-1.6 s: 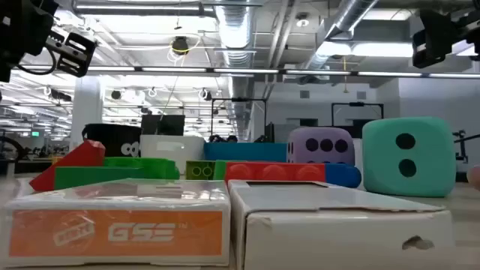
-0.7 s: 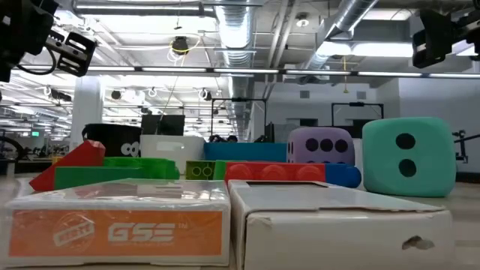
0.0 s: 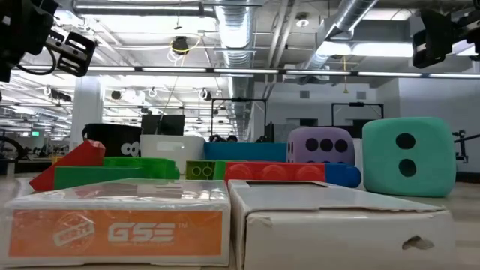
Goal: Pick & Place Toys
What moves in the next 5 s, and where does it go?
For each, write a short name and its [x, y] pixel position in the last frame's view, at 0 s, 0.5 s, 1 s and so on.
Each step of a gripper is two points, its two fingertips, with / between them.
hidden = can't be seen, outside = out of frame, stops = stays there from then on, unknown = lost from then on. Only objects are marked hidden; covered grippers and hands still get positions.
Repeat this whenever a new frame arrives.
robot's left gripper: outside outside outside [129, 13]/[129, 13] [133, 27]/[133, 27] [135, 30]/[135, 30] [144, 54]/[144, 54] [147, 49]/[147, 49] stops
robot's right gripper: outside/[427, 11] outside outside outside/[449, 104] outside/[430, 79] outside/[421, 10] outside/[423, 7] outside/[388, 25] [389, 13]/[369, 37] [381, 30]/[365, 53] [381, 45]/[362, 70]

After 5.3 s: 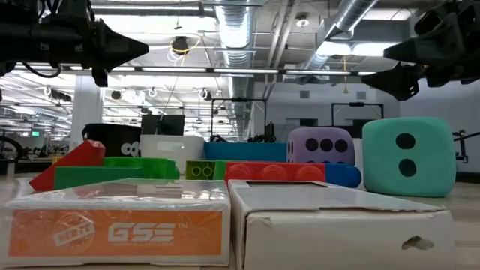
teal foam die: [409, 157] [409, 157] [409, 157] [409, 157] [409, 157] [409, 157] [409, 157] [409, 157] [408, 156] [405, 156] [398, 157]
robot's left gripper: [149, 48]/[149, 48] [149, 50]/[149, 50] [150, 54]/[150, 54] [150, 50]/[150, 50] [150, 49]/[150, 49] [148, 44]/[148, 44] [146, 40]/[146, 40] [146, 34]/[146, 34] stops
robot's right gripper: [380, 55]/[360, 80] [393, 49]/[368, 79] [449, 22]/[414, 65] outside/[467, 20] outside/[460, 76] [473, 67]/[434, 111] [478, 76]/[436, 116] outside/[437, 105] [478, 76]/[434, 118] [432, 108]/[412, 137] [426, 115]/[411, 134]

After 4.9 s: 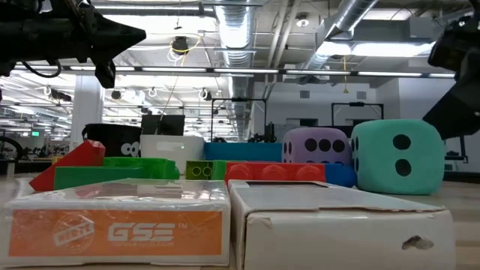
teal foam die: [398, 157] [397, 157] [397, 157] [392, 155] [387, 154] [379, 152] [384, 144] [397, 136] hidden hidden hidden
purple foam die: [317, 155] [317, 155] [317, 155] [313, 155] [310, 155] [305, 154] [302, 154] stops
blue rounded block: [336, 175] [336, 175] [336, 175] [329, 175] [325, 175] [319, 174] stops
robot's left gripper: [146, 34]/[146, 34] [146, 34]/[146, 34] [146, 34]/[146, 34] [146, 34]/[146, 34] [146, 34]/[146, 34] [146, 34]/[146, 34] [146, 34]/[146, 34] [145, 34]/[145, 34] [141, 29]/[141, 29] [132, 20]/[132, 20] [137, 25]/[137, 25]
robot's right gripper: [424, 123]/[414, 142] [417, 110]/[404, 128] [416, 117]/[403, 135] [420, 131]/[404, 147] [410, 140]/[397, 153] [398, 131]/[391, 141] [376, 68]/[369, 77] [341, 45]/[341, 46] [401, 42]/[391, 59] outside/[458, 61] outside/[477, 55]

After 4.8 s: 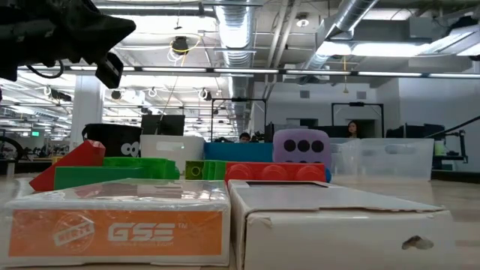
robot's left gripper: [135, 25]/[135, 25] [155, 28]/[155, 28] [176, 20]/[176, 20] [168, 9]/[168, 9] [173, 16]/[173, 16] [171, 13]/[171, 13] [173, 17]/[173, 17] [171, 13]/[171, 13] [169, 13]/[169, 13] [170, 19]/[170, 19] [170, 20]/[170, 20]
robot's right gripper: outside [441, 26]/[429, 43] [362, 82]/[370, 80] [335, 100]/[358, 99] [362, 53]/[365, 70] [375, 37]/[372, 66] [367, 86]/[367, 109] [364, 98]/[365, 118] [350, 91]/[357, 112] [352, 112]/[357, 125] [338, 111]/[343, 124]

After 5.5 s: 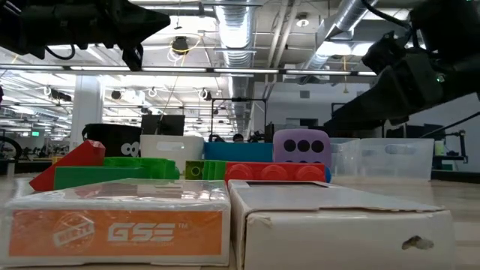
purple foam die: [301, 156] [301, 156] [299, 156] [292, 156] [284, 156] [275, 155] [273, 155] [272, 155] [268, 154] [253, 154] [212, 153]
lime green block: [200, 171] [200, 171] [200, 171] [199, 171] [197, 171] [195, 171] [195, 171] [194, 171] [187, 171] [181, 171] hidden
small green block: [221, 171] [221, 171] [221, 171] [220, 171] [217, 171] [214, 171] [214, 171] [213, 171] [207, 171] [193, 171] [161, 171]
bright green block: [141, 170] [141, 170] [141, 170] [141, 170] [141, 170] [141, 170] [141, 170] [141, 170] [141, 170] [138, 170] [124, 170]
long dark green block: [99, 179] [99, 179] [99, 179] [99, 179] [99, 179] [99, 179] [99, 179] [99, 179] [99, 179] [97, 179] [85, 179]
small red block: hidden hidden hidden hidden hidden hidden hidden hidden [226, 171] [211, 171] [173, 171]
robot's right gripper: [329, 119]/[322, 129] [322, 142]/[320, 146] [316, 144]/[318, 147] [320, 126]/[307, 140] [308, 133]/[301, 143] [305, 139]/[303, 135] [286, 121]/[292, 119] [280, 126]/[282, 136] [289, 123]/[284, 138] [275, 155]/[277, 156] [222, 162]/[239, 164]

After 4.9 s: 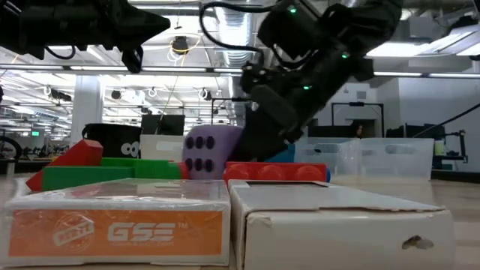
purple foam die: [214, 153] [206, 153] [208, 153] [209, 152] [215, 147] [213, 148] [192, 148] [197, 154] stops
small green block: [163, 171] [154, 171] [154, 171] [154, 171] [153, 171] [152, 171] [89, 174] [81, 174] stops
bright green block: [127, 170] [115, 170] [115, 170] [114, 170] [113, 170] [112, 170] [54, 174] [47, 175] stops
long dark green block: [88, 179] [76, 179] [76, 179] [75, 179] [74, 179] [73, 179] [11, 179] [1, 179] stops
small red block: [175, 171] [166, 171] [165, 171] [165, 171] [164, 171] [162, 171] [116, 171] [112, 171] stops
robot's left gripper: [170, 23]/[170, 23] [164, 75]/[164, 75] [161, 124]/[161, 124] [188, 146]/[188, 146] [189, 127]/[189, 127] [186, 131]/[186, 131] [180, 124]/[180, 124] [179, 129]/[179, 129] [176, 101]/[176, 101] [158, 140]/[158, 140] [168, 144]/[168, 144]
robot's right gripper: [225, 165]/[241, 167] [213, 144]/[235, 152] [206, 135]/[231, 149] [207, 136]/[232, 149] [215, 145]/[241, 158] [220, 133]/[246, 143] [228, 135]/[256, 138] [225, 136]/[250, 140] [218, 127]/[243, 134] [213, 123]/[238, 131] [211, 124]/[235, 137]

